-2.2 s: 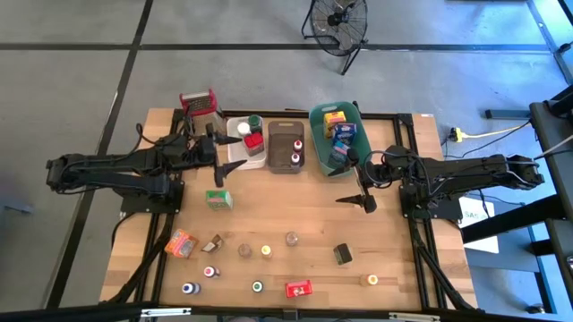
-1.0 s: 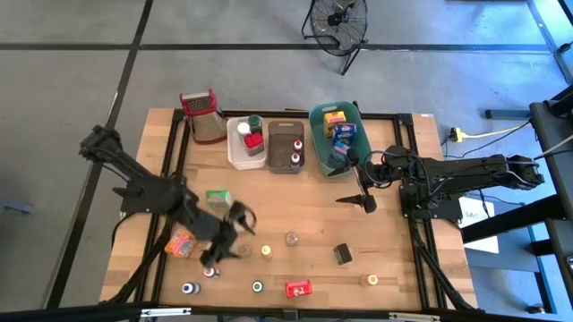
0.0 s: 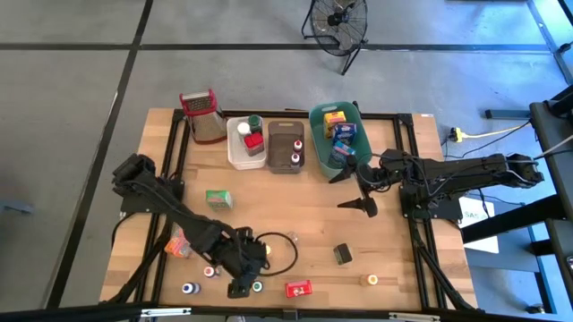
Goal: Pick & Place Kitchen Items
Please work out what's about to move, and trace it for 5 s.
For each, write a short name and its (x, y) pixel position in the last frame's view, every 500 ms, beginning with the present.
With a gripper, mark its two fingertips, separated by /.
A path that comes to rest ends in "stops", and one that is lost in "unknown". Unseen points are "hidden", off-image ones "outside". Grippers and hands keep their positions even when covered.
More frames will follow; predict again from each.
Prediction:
robot's left gripper: (254, 258)/(253, 281) (258, 271)/(260, 293) (257, 270)/(259, 293) (255, 272)/(258, 295) (258, 269)/(260, 292) (257, 272)/(258, 294) (260, 271)/(260, 293) (260, 273)/(260, 291) (260, 276)/(260, 288) (260, 277)/(259, 287) (258, 268)/(257, 279)

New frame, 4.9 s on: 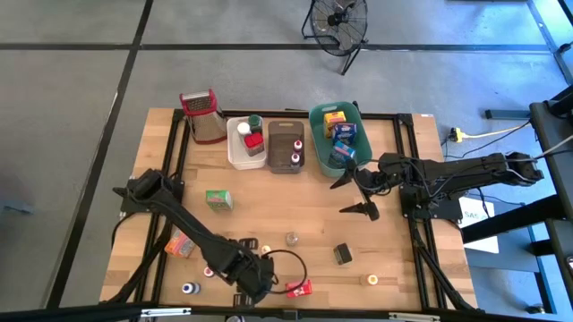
robot's left gripper: (256, 271)/(255, 281) (258, 233)/(257, 244) (272, 181)/(271, 191) (270, 139)/(270, 148) (274, 122)/(275, 129) (279, 125)/(280, 131) (277, 129)/(278, 135) stops
robot's right gripper: (339, 212)/(330, 189) (343, 227)/(331, 204) (333, 232)/(325, 207) (327, 217)/(326, 191) (324, 198)/(329, 173) (324, 187)/(330, 163) (324, 188)/(330, 164) (325, 189)/(330, 166) stops

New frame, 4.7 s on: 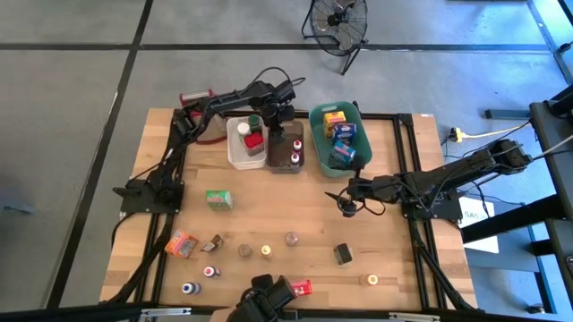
robot's left gripper: (277, 130)/(279, 137) (277, 131)/(278, 140) (277, 129)/(279, 140) (276, 122)/(279, 133) (276, 132)/(280, 145) (281, 160)/(284, 177) (276, 205)/(275, 225) (265, 223)/(267, 243) (256, 226)/(257, 245) (213, 193)/(213, 211) (213, 188)/(209, 204)
robot's right gripper: (325, 192)/(330, 169) (325, 192)/(330, 169) (325, 193)/(330, 169) (325, 193)/(330, 169) (325, 199)/(329, 175) (327, 212)/(329, 186) (343, 253)/(332, 227) (338, 261)/(327, 234) (325, 286)/(309, 260) stops

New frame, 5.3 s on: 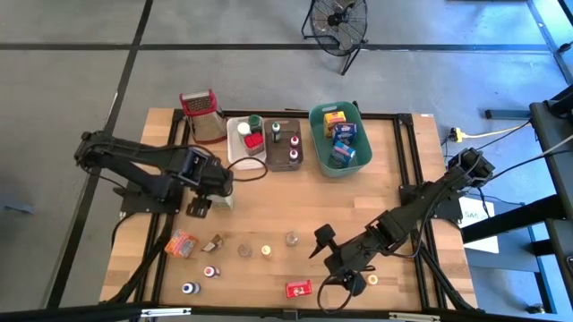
green carton: (219, 199) (219, 199) (220, 199) (220, 199) (220, 199) (222, 197) (231, 191) (251, 190) (278, 191) (283, 198) (286, 200)
robot's left gripper: (216, 186)/(211, 202) (217, 184)/(213, 200) (217, 187)/(213, 202) (219, 192)/(215, 207) (216, 193)/(214, 205) (219, 194)/(217, 202) (224, 185)/(223, 193) (243, 186)/(240, 195) (269, 188)/(266, 196) (276, 192)/(272, 201) (278, 194)/(274, 202)
robot's right gripper: (325, 284)/(310, 258) (327, 287)/(312, 261) (327, 287)/(312, 262) (327, 287)/(312, 262) (327, 287)/(312, 262) (325, 285)/(311, 259) (312, 263)/(307, 235) (299, 234)/(299, 206) (293, 217)/(297, 189) (284, 214)/(288, 186) (277, 214)/(281, 187)

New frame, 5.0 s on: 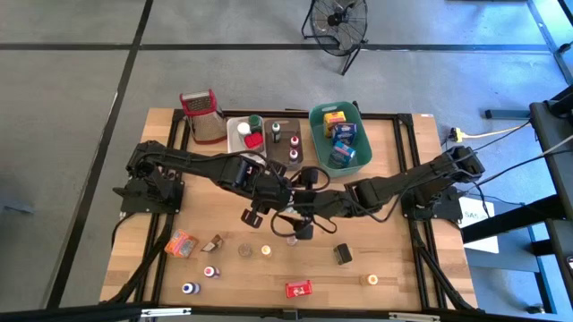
green carton: (286, 200) (286, 200) (287, 200) (287, 200) (296, 204) (356, 175) (368, 164) (355, 168) (340, 163) (339, 155) (340, 154)
robot's left gripper: (278, 194)/(274, 202) (279, 194)/(274, 202) (279, 193)/(275, 203) (280, 192)/(273, 209) (261, 177)/(256, 195) (255, 180)/(251, 198) (254, 192)/(249, 209) (258, 198)/(252, 215) (255, 207)/(249, 225) (254, 215)/(247, 234) (253, 217)/(247, 235)
robot's right gripper: (277, 214)/(281, 187) (278, 211)/(281, 189) (279, 206)/(280, 195) (281, 206)/(282, 195) (296, 211)/(297, 201) (352, 182)/(357, 173) (370, 169)/(376, 161) (353, 183)/(356, 174) (337, 173)/(339, 163) (340, 161)/(341, 152) (338, 153)/(341, 145)

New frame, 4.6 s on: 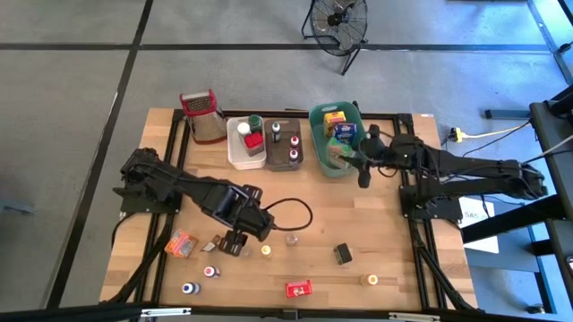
light blue carton: (341, 152) (342, 151) (343, 150) (345, 147) (347, 145) (347, 143) stops

